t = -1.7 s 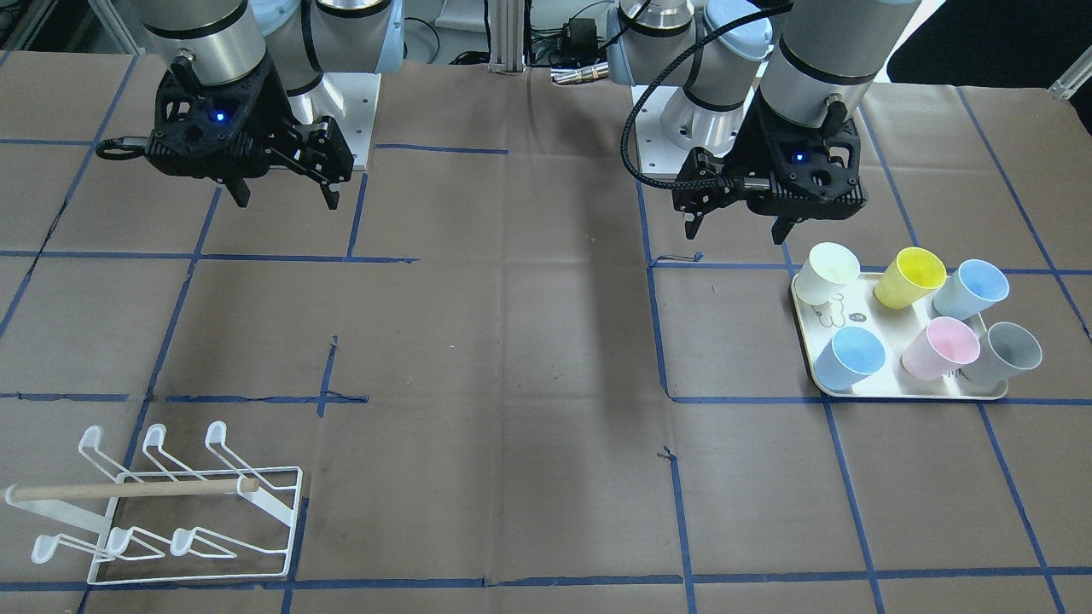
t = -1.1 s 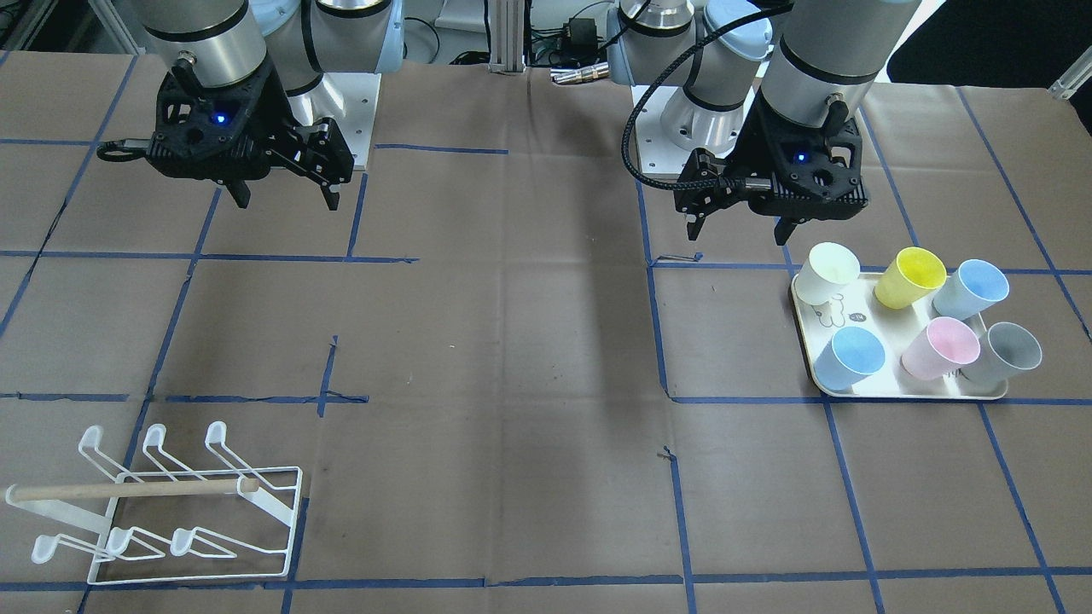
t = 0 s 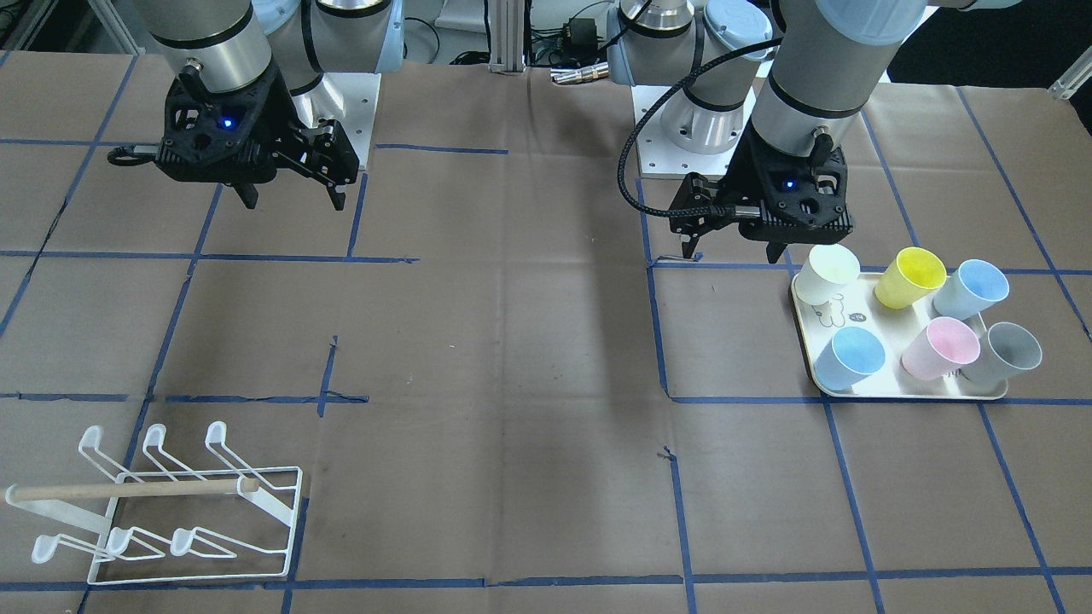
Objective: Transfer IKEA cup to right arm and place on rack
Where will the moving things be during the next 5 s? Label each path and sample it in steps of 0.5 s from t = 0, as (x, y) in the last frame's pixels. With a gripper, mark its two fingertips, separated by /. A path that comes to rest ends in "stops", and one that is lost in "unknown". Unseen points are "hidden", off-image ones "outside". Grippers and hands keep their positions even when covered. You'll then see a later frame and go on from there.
light blue cup: (848, 358) (848, 358) (848, 358) (848, 358) (848, 358) (848, 358) (848, 358) (848, 358) (854, 354) (877, 338) (901, 322)
robot's left gripper: (766, 257)/(689, 253) (794, 263)/(719, 257) (894, 274)/(821, 267) (917, 302)/(846, 296) (889, 350)/(824, 345) (857, 361)/(798, 357) (853, 351)/(797, 348) (854, 350)/(800, 347) (837, 354)/(820, 353) (857, 341)/(855, 341) (896, 287)/(894, 287)
robot's right gripper: (338, 206)/(259, 204) (345, 207)/(267, 206) (347, 211)/(269, 211) (361, 217)/(284, 220) (372, 237)/(297, 244) (395, 245)/(322, 258) (417, 254)/(353, 262) (430, 261)/(377, 263) (445, 270)/(403, 275) (443, 275)/(410, 275) (441, 283)/(416, 282)

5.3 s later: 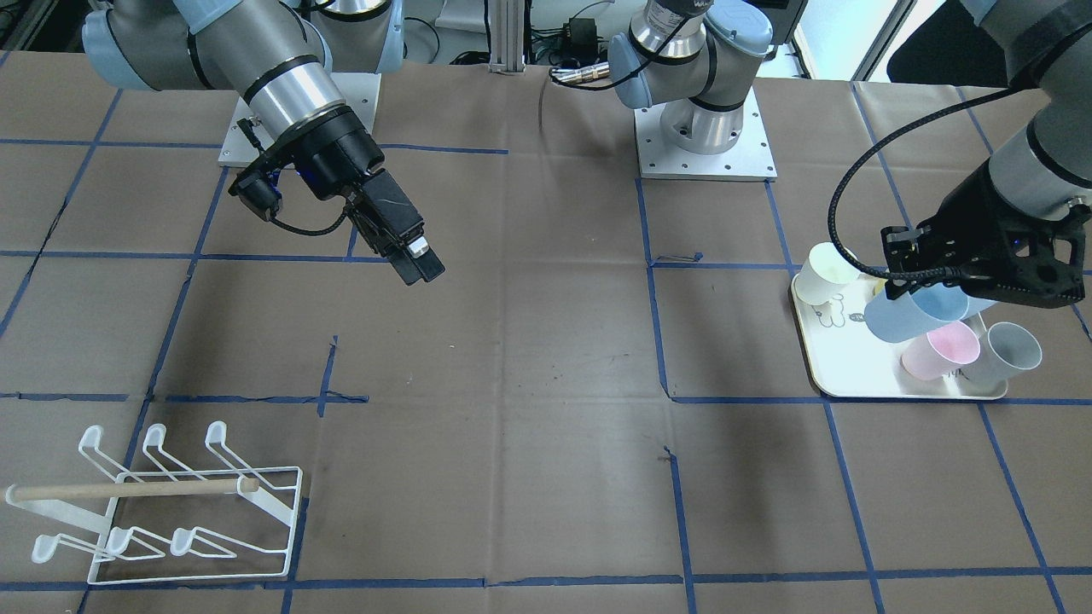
light blue cup: (915, 312) (818, 352) (722, 392) (632, 423) (585, 399) (538, 376) stops
robot's left gripper: (891, 293)/(889, 293) (814, 356)/(812, 355) (712, 395)/(710, 394) (608, 392)/(606, 391) (547, 376)/(546, 375) (519, 338)/(517, 336) stops
robot's right gripper: (435, 278)/(418, 282) (433, 290)/(422, 302) (430, 311)/(419, 320) (429, 307)/(419, 317) (429, 306)/(422, 316) (430, 323)/(425, 328) (426, 345)/(434, 337) (430, 346)/(440, 338) (457, 348)/(461, 340) (471, 356)/(473, 347) (496, 372)/(493, 361)

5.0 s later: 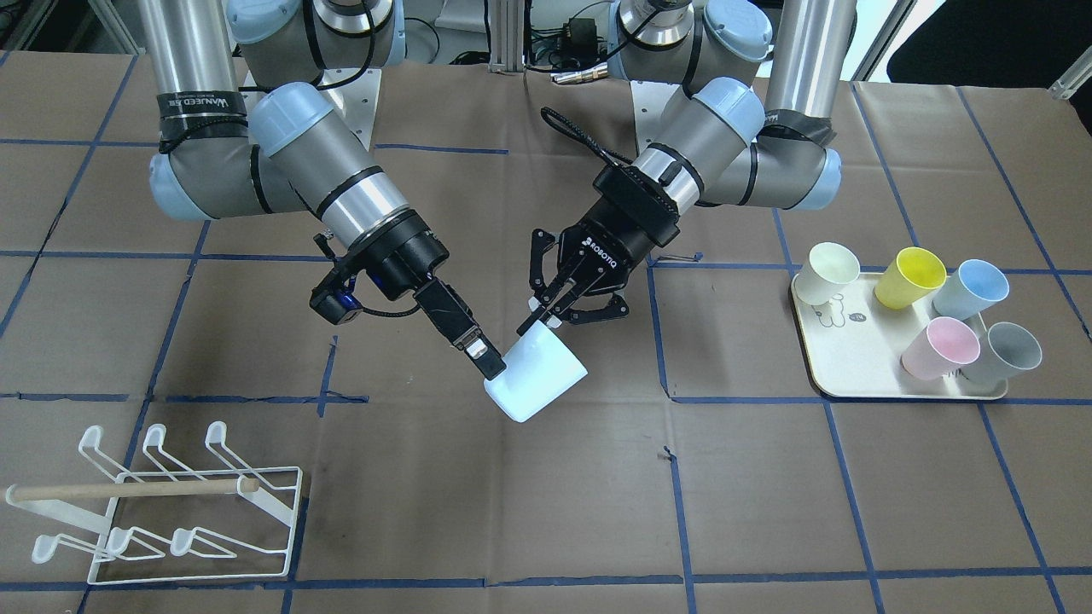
light blue cup: (534, 373) (534, 374) (534, 375) (530, 374) (525, 374) (523, 373) (523, 373) (522, 373) (488, 390) (427, 421) (365, 451)
robot's left gripper: (521, 338)/(520, 336) (521, 338)/(519, 337) (520, 339)/(519, 338) (520, 340)/(519, 339) (513, 339)/(512, 337) (508, 340)/(506, 338) (510, 343)/(503, 337) (538, 354)/(488, 310) (589, 360)/(522, 306) (664, 345)/(594, 297) (720, 330)/(650, 298)
robot's right gripper: (496, 372)/(493, 361) (507, 385)/(503, 373) (517, 390)/(511, 376) (520, 396)/(513, 382) (525, 395)/(517, 380) (526, 395)/(518, 381) (531, 397)/(524, 386) (530, 396)/(524, 385) (527, 400)/(521, 389) (484, 432)/(483, 423) (382, 473)/(373, 474)

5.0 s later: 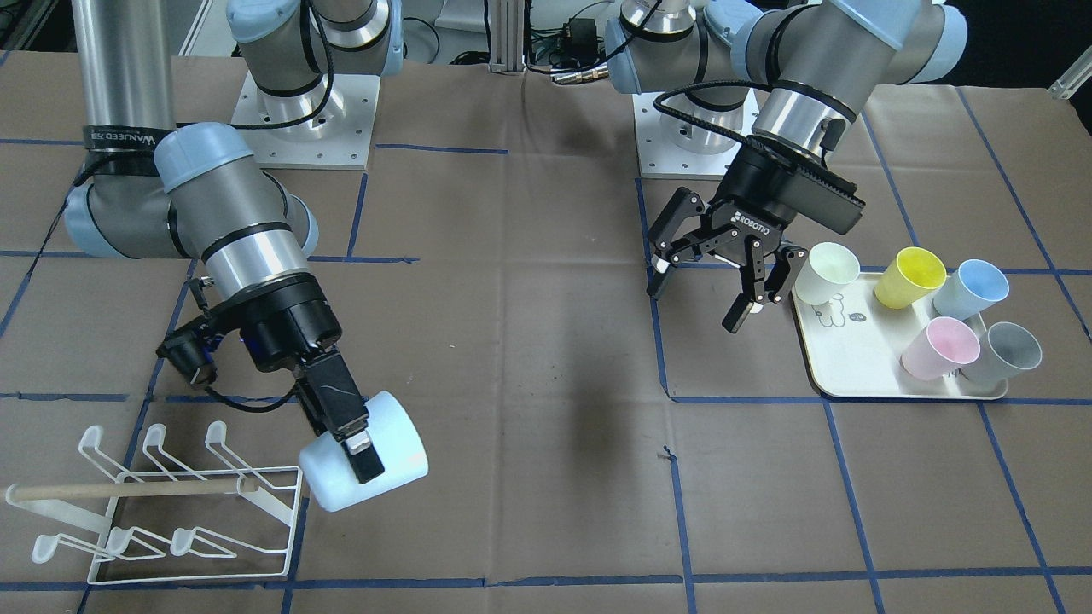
light blue cup: (363, 452) (274, 484) (208, 509) (142, 535) (144, 541) (159, 544) (176, 547) (193, 550) stops
robot's left gripper: (721, 330)/(652, 299) (761, 294)/(689, 286) (770, 253)/(690, 250) (777, 246)/(697, 244) (808, 248)/(732, 246) (871, 227)/(804, 225) (883, 204)/(824, 200) (871, 221)/(815, 217) (845, 247)/(791, 244) (838, 261)/(786, 258) (833, 259)/(781, 256)
robot's right gripper: (377, 474)/(367, 476) (237, 508)/(190, 520) (169, 539)/(98, 547) (158, 558)/(85, 563) (176, 561)/(106, 565) (187, 563)/(119, 568) (194, 565)/(127, 570) (206, 557)/(119, 563) (207, 556)/(117, 562) (193, 552)/(98, 559) (159, 528)/(50, 536)

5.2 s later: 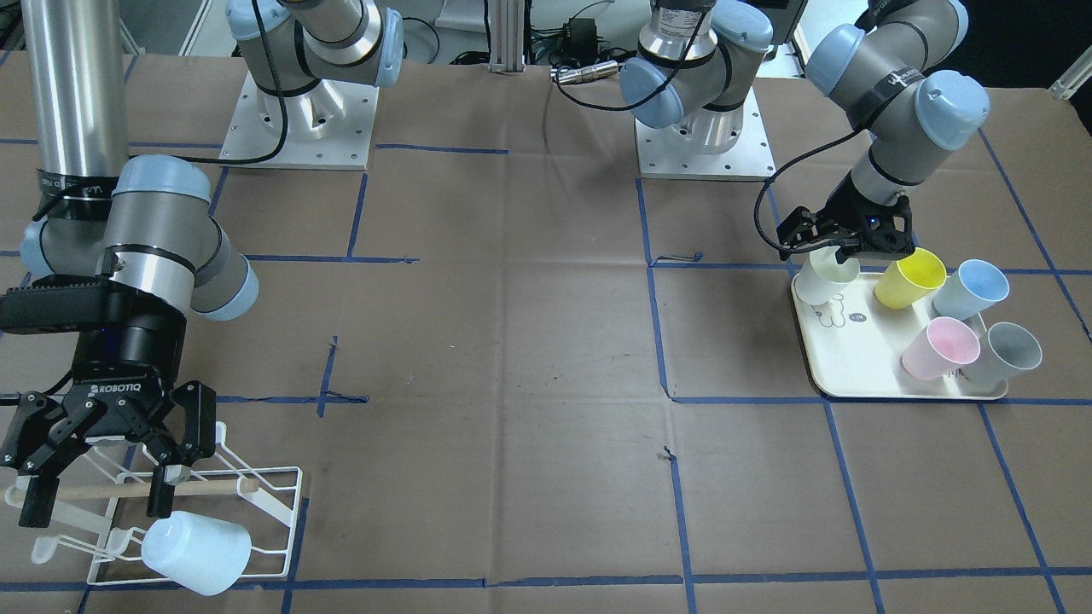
white cup: (828, 273) (830, 275) (832, 277) (868, 265) (910, 256) (933, 273) (860, 325) (768, 383) (687, 416) (619, 426) (582, 420)
robot's left gripper: (833, 260)/(782, 257) (832, 263)/(785, 261) (813, 266)/(806, 266) (844, 263)/(842, 263) (902, 226)/(900, 225) (924, 241)/(921, 240) (842, 322)/(840, 321) (760, 370)/(758, 368) (665, 369)/(663, 367) (611, 386)/(610, 384) (568, 379)/(566, 377)
robot's right gripper: (152, 517)/(39, 526) (204, 495)/(100, 517) (272, 466)/(192, 504) (325, 444)/(267, 489) (360, 442)/(326, 475) (382, 441)/(371, 455) (401, 439)/(409, 438) (427, 429)/(433, 426) (433, 428)/(438, 424) (442, 424)/(442, 422) (456, 419)/(452, 419)

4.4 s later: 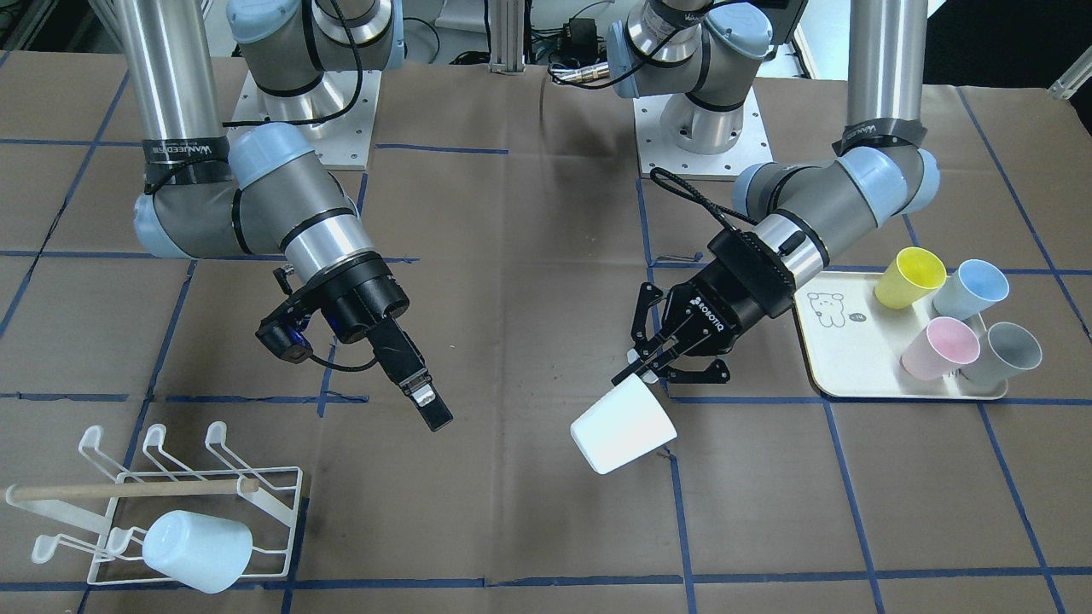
white cup: (623, 426) (586, 420) (567, 418) (562, 418) stops
robot's left gripper: (617, 385)/(616, 384) (570, 379)/(569, 377) (561, 380)/(559, 378) (559, 379)/(558, 377) (549, 379)/(547, 377) stops
robot's right gripper: (441, 424)/(442, 422) (453, 420)/(449, 420) (479, 411)/(472, 411) (495, 408)/(492, 405) (506, 414)/(507, 407) (522, 432)/(520, 423) (534, 434)/(531, 425) (538, 439)/(534, 429) (549, 439)/(544, 428) stops

